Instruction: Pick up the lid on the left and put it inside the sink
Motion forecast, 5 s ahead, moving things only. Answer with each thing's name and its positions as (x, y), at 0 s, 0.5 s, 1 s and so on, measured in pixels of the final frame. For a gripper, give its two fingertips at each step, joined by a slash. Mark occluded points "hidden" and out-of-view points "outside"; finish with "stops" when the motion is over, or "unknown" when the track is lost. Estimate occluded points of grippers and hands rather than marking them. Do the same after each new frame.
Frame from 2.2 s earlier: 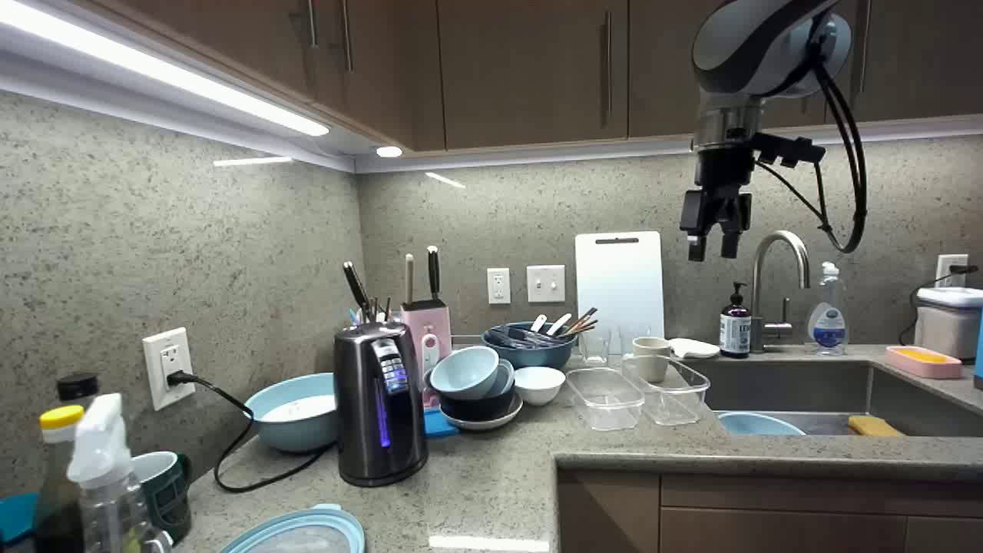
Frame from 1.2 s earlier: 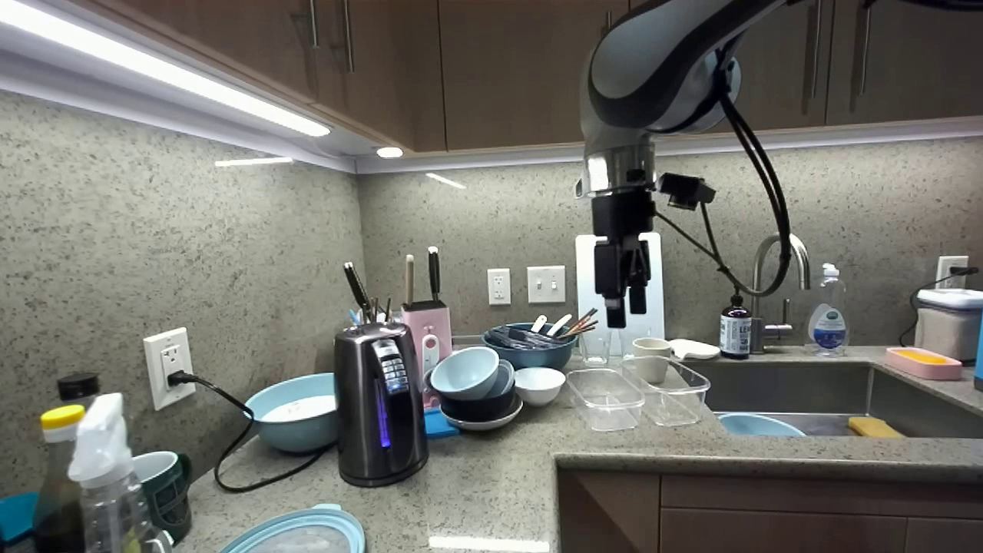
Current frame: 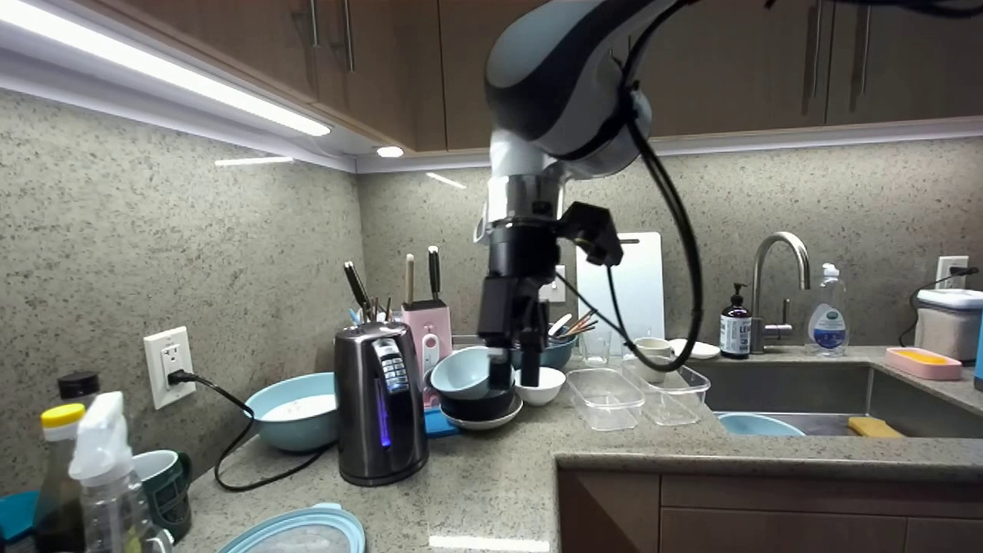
gripper: (533, 385)/(504, 390) (426, 490)/(373, 508) (408, 481)/(347, 495) (402, 543)/outside outside (374, 548)/(361, 551) (355, 524)/(350, 525) (360, 517)/(325, 520) (394, 531)/(328, 539) (397, 539)/(349, 546) (382, 535)/(368, 537)

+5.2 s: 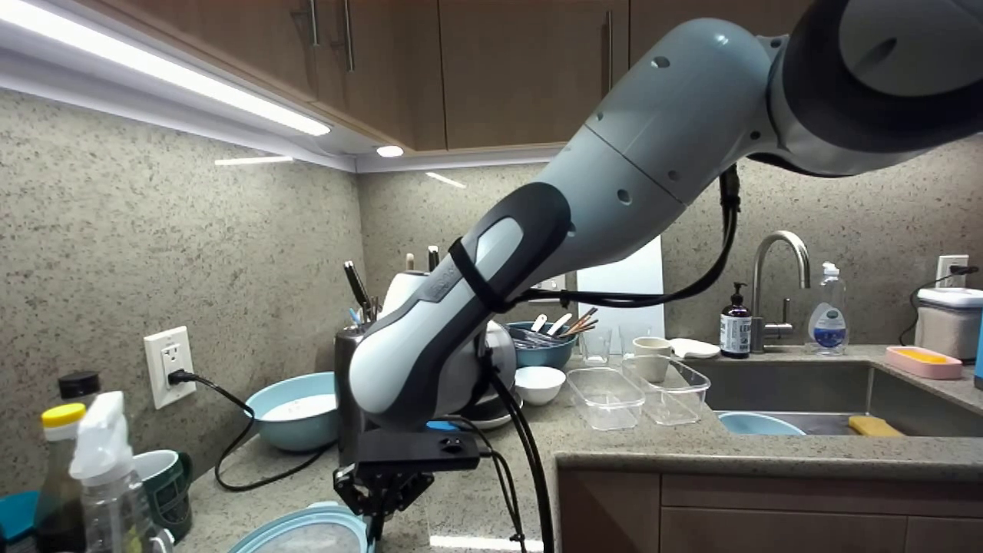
clear lid with light blue rim: (293, 550) (276, 533) (269, 515) (275, 505) (307, 482) (378, 426) (450, 370) (478, 347) (612, 303) (679, 301) (748, 291)
gripper: (374, 536)/(372, 536) (353, 523)/(351, 523) (321, 465)/(318, 465) (345, 450)/(343, 450) (361, 440)/(359, 440) (465, 326)/(463, 326) (529, 319)/(527, 319) (536, 313)/(534, 313) (673, 273)/(671, 272) (765, 279)/(763, 278) (802, 275)/(800, 274)

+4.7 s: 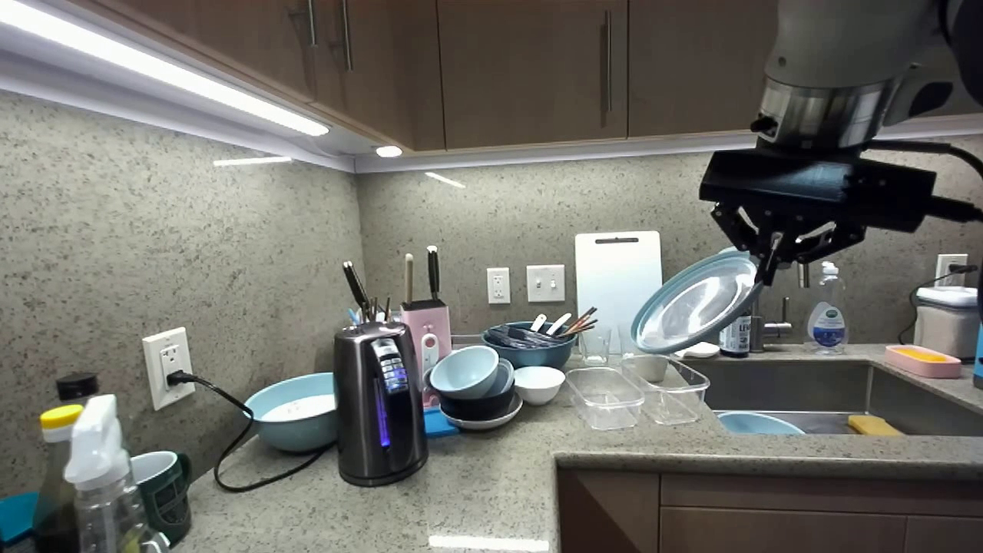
clear lid with light blue rim: (697, 303) (773, 286) (843, 283) (876, 273) (919, 250) (913, 255) (906, 252) (906, 253) (932, 263) (941, 266) (915, 275)
gripper: (765, 279)/(763, 279) (845, 269)/(842, 269) (918, 266)/(915, 265) (953, 253)/(951, 253) outside (971, 230)/(970, 230) (946, 229)/(945, 229) (942, 225)/(940, 224) (978, 231)/(976, 231) (968, 233)/(966, 234) (949, 243)/(947, 243)

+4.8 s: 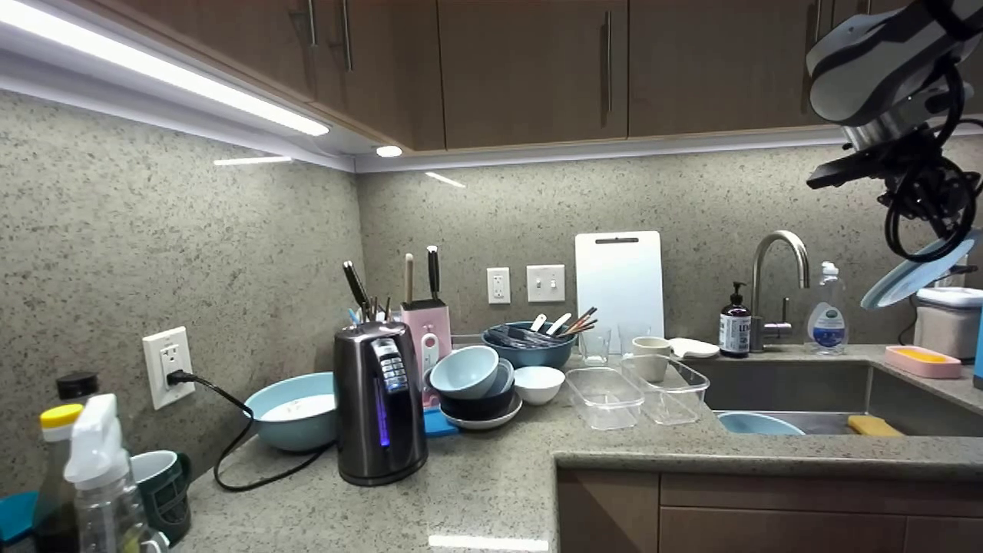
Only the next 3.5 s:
clear lid with light blue rim: (919, 270) (910, 282) (905, 286) (901, 290) (897, 294) (904, 311) hidden hidden
gripper: (955, 237)/(953, 237) (940, 251)/(938, 251) (913, 270)/(911, 271) (918, 267)/(917, 268) (920, 266)/(919, 266) (925, 275)/(924, 276) (938, 273)/(914, 278) (937, 265)/(892, 274)

